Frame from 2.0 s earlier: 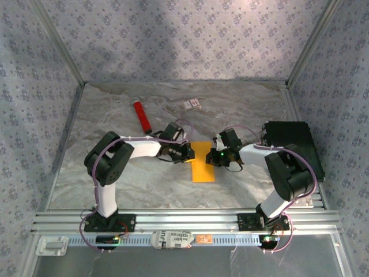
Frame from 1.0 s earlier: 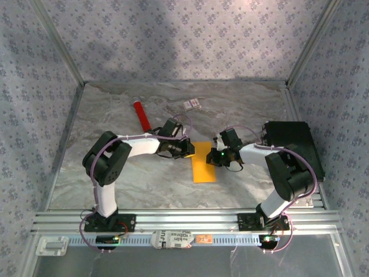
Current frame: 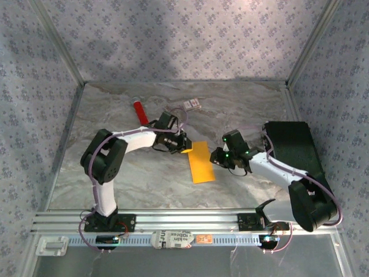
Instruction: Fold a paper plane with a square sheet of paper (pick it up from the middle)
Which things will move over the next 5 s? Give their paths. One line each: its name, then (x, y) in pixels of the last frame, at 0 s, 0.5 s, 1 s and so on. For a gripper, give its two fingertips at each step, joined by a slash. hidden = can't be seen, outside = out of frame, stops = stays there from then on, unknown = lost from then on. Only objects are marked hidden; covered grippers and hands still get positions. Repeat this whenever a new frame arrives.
orange paper sheet: (201, 163) (201, 163) (201, 163) (201, 163) (201, 163) (201, 162) (202, 162) (202, 161) (201, 159) (199, 154) (199, 154)
robot's left gripper: (192, 150)/(192, 149) (194, 151)/(195, 151) (194, 152)/(195, 151) (194, 152)/(195, 151) (194, 152)/(195, 151) (196, 151)/(197, 151) (196, 151)/(197, 151) (197, 150)/(198, 150) (195, 147)/(201, 145) (186, 141)/(194, 139) (193, 159)/(202, 164)
robot's right gripper: (211, 159)/(214, 160) (212, 163)/(215, 165) (211, 170)/(216, 173) (209, 170)/(214, 174) (207, 166)/(212, 169) (207, 165)/(211, 168) (209, 165)/(210, 167) (208, 164)/(210, 165) (208, 161)/(209, 161) (205, 157)/(206, 158) (205, 155)/(207, 156)

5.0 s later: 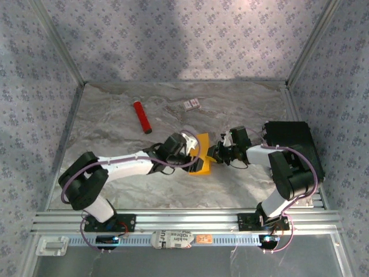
robot's left gripper: (192, 159)/(202, 163) (198, 166)/(208, 178) (197, 161)/(207, 175) (200, 163)/(205, 170) (202, 165)/(202, 165) (202, 164)/(202, 164) (204, 165)/(204, 165) (204, 165)/(205, 165) (202, 168)/(204, 169) stops
robot's right gripper: (205, 155)/(207, 156) (205, 154)/(206, 155) (205, 154)/(206, 155) (205, 154)/(206, 155) (206, 154)/(208, 155) (214, 157)/(215, 158) (211, 167)/(211, 167) (209, 164)/(210, 164) (207, 163)/(207, 163) stops

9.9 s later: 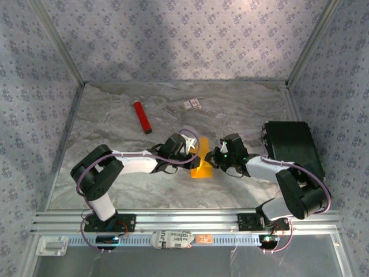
robot's right gripper: (204, 160)/(204, 160) (204, 160)/(204, 160) (204, 160)/(205, 160) (209, 164)/(209, 165) (209, 170)/(209, 170) stops

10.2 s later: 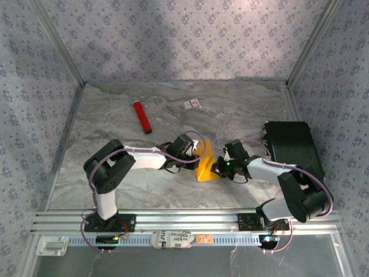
robot's right gripper: (212, 171)/(212, 171) (212, 171)/(212, 171) (212, 171)/(212, 171) (213, 171)/(213, 171) (209, 162)/(210, 162) (205, 160)/(205, 160) (207, 165)/(207, 166) (206, 160)/(206, 160) (210, 161)/(210, 161) (214, 160)/(214, 160) (217, 157)/(217, 157)

